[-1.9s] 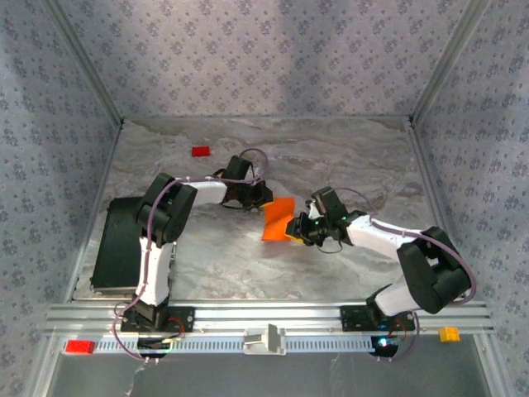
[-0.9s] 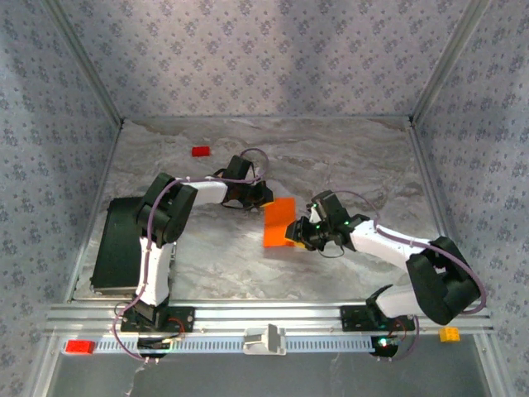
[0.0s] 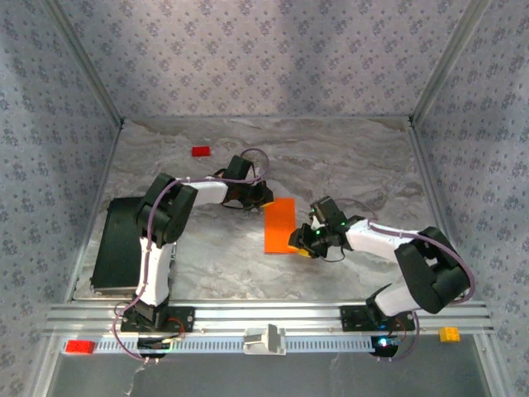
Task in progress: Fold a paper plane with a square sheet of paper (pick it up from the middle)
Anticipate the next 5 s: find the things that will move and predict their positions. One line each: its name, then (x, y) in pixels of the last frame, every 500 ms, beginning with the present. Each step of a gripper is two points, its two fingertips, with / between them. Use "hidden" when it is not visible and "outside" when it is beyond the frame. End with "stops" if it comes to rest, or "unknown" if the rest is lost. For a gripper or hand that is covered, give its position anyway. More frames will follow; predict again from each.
robot's left gripper: (273, 203)/(274, 202) (273, 203)/(274, 202) (273, 203)/(274, 202) (273, 203)/(274, 202) (273, 203)/(275, 202) (271, 200)/(282, 197) (279, 237)/(293, 244) (286, 237)/(301, 251) (286, 235)/(296, 245) (291, 239)/(292, 240) (291, 234)/(291, 234)
robot's right gripper: (290, 245)/(298, 250) (289, 246)/(297, 251) (288, 245)/(294, 249) (285, 234)/(292, 238) (285, 224)/(289, 228) (288, 222)/(288, 222) (289, 221)/(290, 222) (289, 221)/(291, 223) (289, 221)/(291, 223) (290, 221)/(291, 223) (306, 212)/(308, 216)

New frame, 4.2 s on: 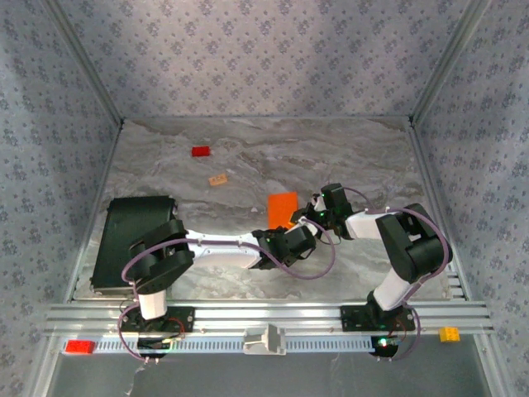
robot's left gripper: (288, 237)/(293, 243) (292, 241)/(292, 241) (291, 227)/(291, 227) (291, 229)/(291, 229) (290, 227)/(291, 228) (291, 226)/(291, 226) (287, 228)/(287, 228) (282, 227)/(282, 227) stops
robot's right gripper: (289, 221)/(291, 223) (292, 218)/(294, 221) (311, 213)/(313, 215) (295, 228)/(296, 229) (294, 227)/(294, 227) (295, 228)/(295, 229) (299, 236)/(300, 236) stops

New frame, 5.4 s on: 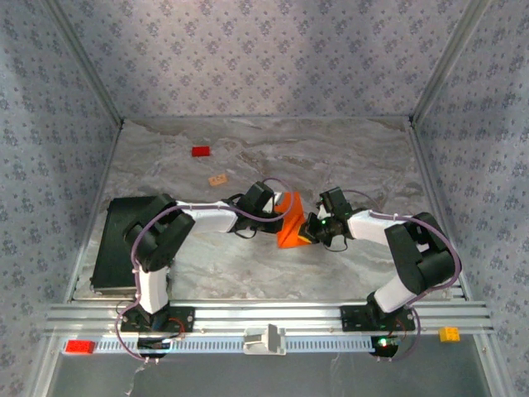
robot's right gripper: (300, 236)/(300, 236) (300, 236)/(300, 236) (300, 236)/(300, 236) (300, 236)/(300, 236) (300, 236)/(300, 236) (301, 233)/(302, 233) (288, 219)/(288, 219) (287, 222)/(287, 222) (290, 226)/(290, 226) (295, 220)/(295, 220) (299, 216)/(300, 216)

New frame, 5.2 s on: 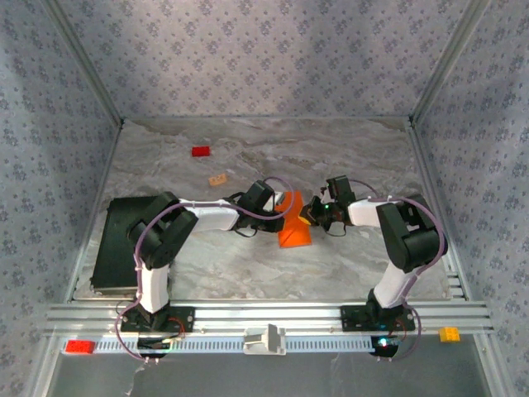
robot's left gripper: (282, 226)/(282, 226) (282, 225)/(282, 225) (282, 225)/(282, 225) (282, 225)/(282, 225) (279, 218)/(283, 218) (294, 234)/(295, 234) (293, 237)/(294, 237) (289, 243)/(290, 243) (284, 251)/(285, 251) (293, 231)/(294, 231) (291, 237)/(291, 237)
robot's right gripper: (301, 216)/(301, 217) (311, 211)/(311, 211) (291, 219)/(291, 219) (293, 225)/(293, 225) stops

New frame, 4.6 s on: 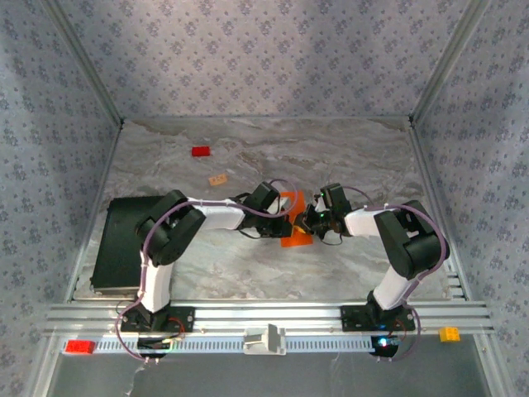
robot's left gripper: (291, 235)/(291, 235) (291, 237)/(291, 237) (291, 237)/(291, 237) (291, 237)/(291, 237) (289, 238)/(289, 238) (296, 231)/(296, 231) (293, 235)/(294, 235) (285, 243)/(286, 243) (281, 248)/(281, 248) (287, 231)/(287, 231) (287, 229)/(287, 229)
robot's right gripper: (294, 225)/(294, 225) (296, 223)/(296, 223) (297, 224)/(297, 224) (308, 212)/(309, 212) (298, 221)/(298, 221) stops

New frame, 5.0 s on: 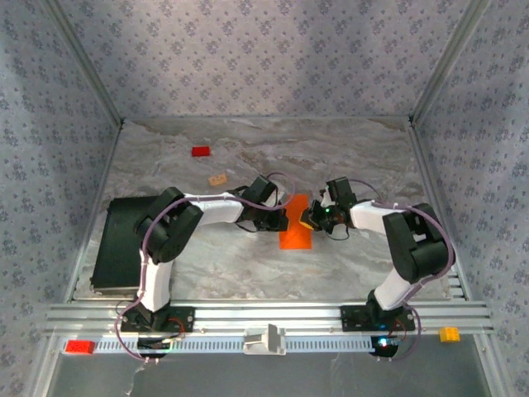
robot's right gripper: (301, 221)/(302, 222) (308, 217)/(313, 221) (312, 228)/(317, 233) (311, 230)/(317, 236) (307, 236)/(313, 241) (308, 233)/(315, 238) (304, 235)/(311, 241) (301, 239)/(309, 245) (297, 231)/(305, 238) (297, 222)/(304, 229) (297, 221)/(303, 226)

